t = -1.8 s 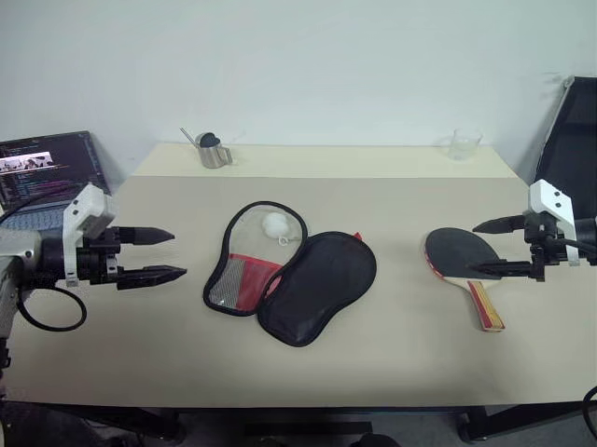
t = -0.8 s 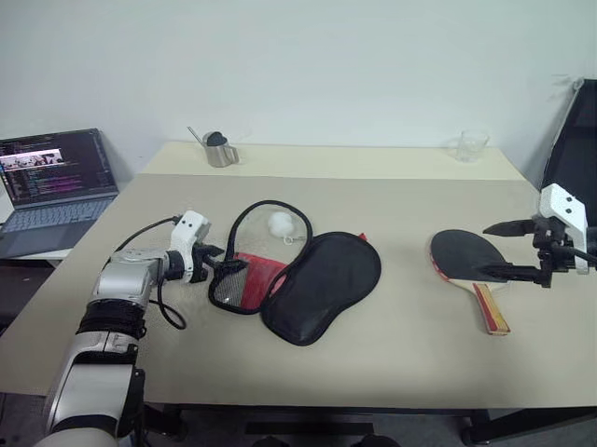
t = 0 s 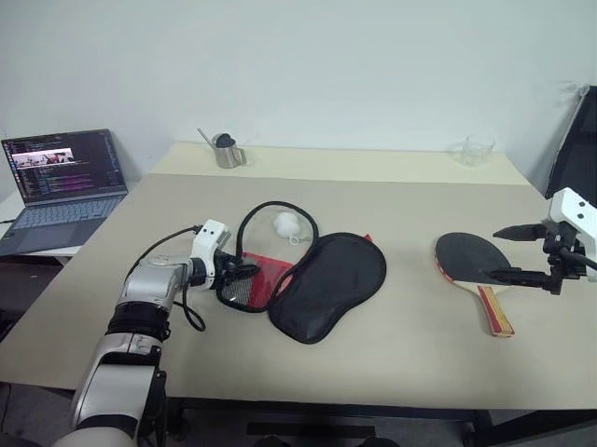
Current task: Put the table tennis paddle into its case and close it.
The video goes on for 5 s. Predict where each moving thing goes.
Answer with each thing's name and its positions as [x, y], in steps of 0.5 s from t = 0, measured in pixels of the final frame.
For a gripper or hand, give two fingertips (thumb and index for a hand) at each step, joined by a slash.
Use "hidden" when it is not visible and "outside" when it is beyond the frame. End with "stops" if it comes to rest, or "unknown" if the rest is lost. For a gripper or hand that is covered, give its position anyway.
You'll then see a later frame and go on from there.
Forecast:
red and black paddle case: [299, 273] [318, 269] [332, 260] [331, 238] [338, 226] [340, 224] [336, 225] [340, 225] [337, 225] [336, 225] [330, 225]
table tennis paddle: [475, 277] [479, 279] [482, 280] [481, 279] [480, 278] [476, 276] [471, 275] [476, 277] [474, 276] [472, 271] [461, 231]
white plush zipper charm: [287, 224] [295, 224] [300, 223] [301, 222] [308, 222] [309, 222] [302, 223] [306, 223] [304, 223] [302, 223] [298, 222]
left gripper: [250, 264]/[260, 269] [263, 259]/[270, 262] [272, 253]/[277, 255] [274, 238]/[279, 240] [290, 230]/[295, 233] [286, 228]/[297, 233] [265, 226]/[285, 235] [277, 226]/[291, 253] [285, 226]/[295, 257] stops
right gripper: [493, 235]/[484, 274] [489, 232]/[482, 271] [487, 230]/[479, 269] [486, 232]/[479, 270] [485, 234]/[478, 272] [484, 236]/[477, 274] [482, 237]/[475, 276] [502, 250]/[481, 288] [498, 276]/[471, 295] [491, 287]/[471, 293] [474, 250]/[462, 254]

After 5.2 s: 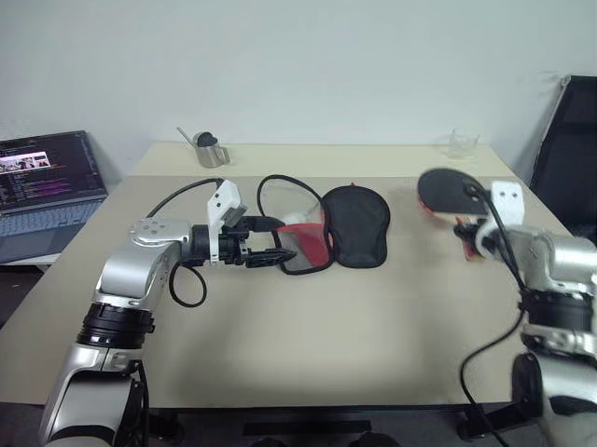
table tennis paddle: [453, 206] [373, 191] [361, 208] [354, 204] [356, 210] [356, 215] [356, 220] stops
left gripper: [285, 223]/[298, 253] [278, 238]/[288, 269] [245, 234]/[264, 260] [245, 237]/[264, 263] [246, 235]/[265, 260] [248, 233]/[266, 258] [249, 230]/[268, 255] [245, 227]/[265, 249] [241, 224]/[263, 243] [237, 222]/[260, 237] [252, 234]/[270, 245]
right gripper: [465, 225]/[453, 229] [385, 213]/[375, 217] [375, 228]/[365, 232] [367, 224]/[356, 228] [370, 225]/[355, 230] [371, 223]/[352, 228] [372, 221]/[348, 226] [412, 211]/[385, 217] [455, 207]/[424, 215] [497, 204]/[463, 212] [453, 210]/[424, 232]

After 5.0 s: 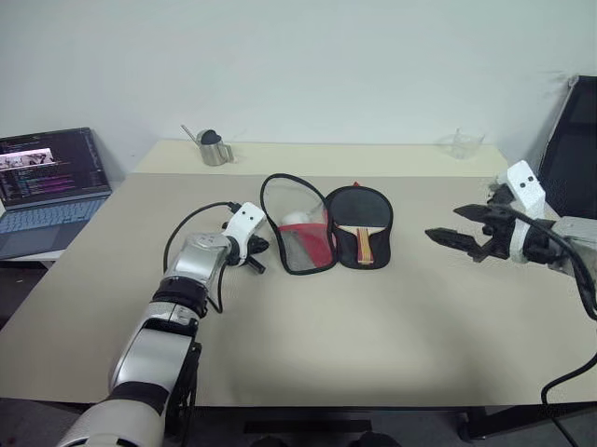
red and black paddle case: [327, 225] [341, 220] [362, 225] [362, 225] [361, 225] [359, 225] [360, 226] [360, 226] stops
left gripper: [252, 234]/[270, 245] [286, 222]/[301, 233] [333, 226]/[349, 236] [304, 233]/[315, 246] [276, 231]/[289, 253] [272, 232]/[288, 259] stops
right gripper: [453, 210]/[424, 232] [425, 223]/[402, 250] [429, 223]/[404, 249] [420, 237]/[393, 250] [408, 245]/[383, 249] [391, 250]/[370, 253] [385, 250]/[367, 250] [385, 251]/[369, 249] [385, 254]/[371, 248] [385, 256]/[372, 247] [382, 257]/[367, 248]

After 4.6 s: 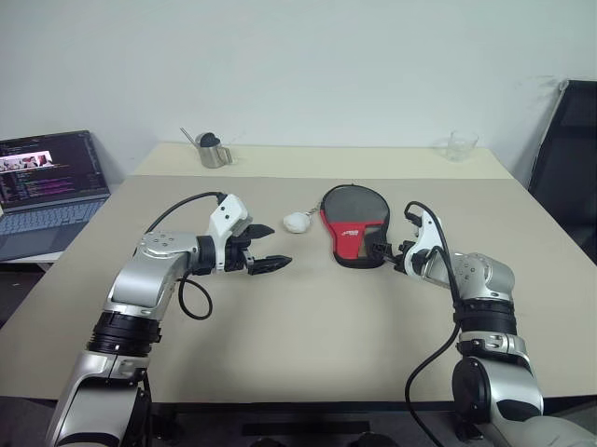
right gripper: [385, 256]/[371, 247] [381, 257]/[366, 249] [376, 258]/[360, 251] [426, 241]/[404, 244] [441, 223]/[413, 225] [419, 228]/[393, 225] [403, 241]/[382, 233] [386, 254]/[369, 246] [377, 258]/[361, 250] [377, 257]/[363, 251] [375, 258]/[369, 254]

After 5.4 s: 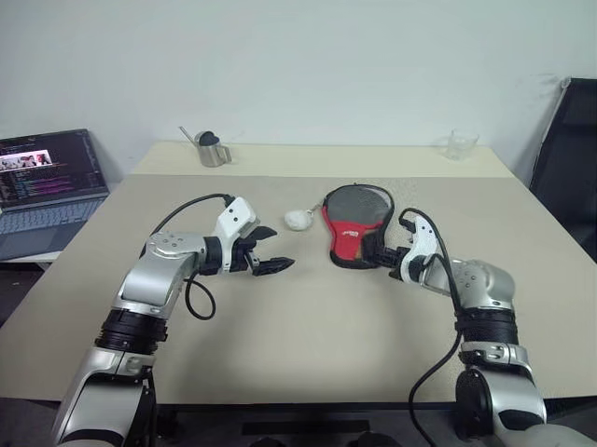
red and black paddle case: [357, 225] [362, 247] [363, 289] [362, 318] stops
table tennis paddle: [356, 221] [360, 242] [361, 282] [360, 307] stops
white plush zipper charm: [298, 220] [298, 221] [301, 218] [310, 232] [311, 232] [311, 232] [311, 232] [313, 231] [311, 231] [310, 232] [317, 231]
left gripper: [278, 233]/[295, 262] [280, 231]/[298, 260] [283, 233]/[298, 261] [286, 229]/[302, 258] [287, 230]/[303, 259] [287, 230]/[303, 259] [288, 228]/[304, 257] [298, 218]/[319, 239] [305, 222]/[328, 237] [307, 224]/[326, 237] [314, 226]/[329, 237]
right gripper: [373, 260]/[368, 256] [378, 290]/[374, 287] [385, 338]/[382, 341] [388, 369]/[384, 372] [385, 361]/[381, 372] [410, 354]/[388, 373] [404, 269]/[381, 278] [364, 253]/[340, 265] [343, 270]/[326, 278] [328, 283]/[319, 288] [326, 286]/[318, 291]

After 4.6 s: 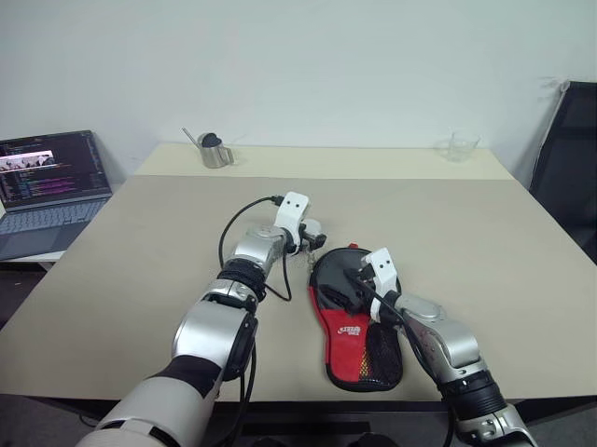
white plush zipper charm: [310, 232] [319, 231] [327, 230] hidden hidden [375, 227] [393, 227] hidden hidden [381, 235] [378, 235]
white handheld controller: hidden hidden hidden hidden [47, 181] [83, 199] [96, 233] [50, 217] [4, 201] hidden hidden
left gripper: [308, 225]/[326, 237] [316, 226]/[329, 237] [324, 227]/[332, 236] [338, 225]/[345, 232] [356, 228]/[363, 235] [373, 228]/[379, 236] [388, 230]/[394, 237] [382, 226]/[393, 241] [376, 223]/[392, 244] [362, 202]/[383, 238] [354, 229]/[376, 265]
right gripper: [328, 283]/[319, 288] [326, 287]/[317, 292] [323, 291]/[315, 296] [320, 297]/[312, 303] [316, 306]/[309, 312] [317, 311]/[310, 317] [318, 315]/[311, 320] [324, 306]/[315, 317] [330, 297]/[319, 314] [376, 310]/[366, 348] [418, 248]/[399, 270]
human hand: outside outside outside outside [58, 186]/[46, 163] [88, 215]/[90, 180] [96, 254]/[120, 217] [67, 222]/[66, 202] [38, 190]/[11, 186] outside outside

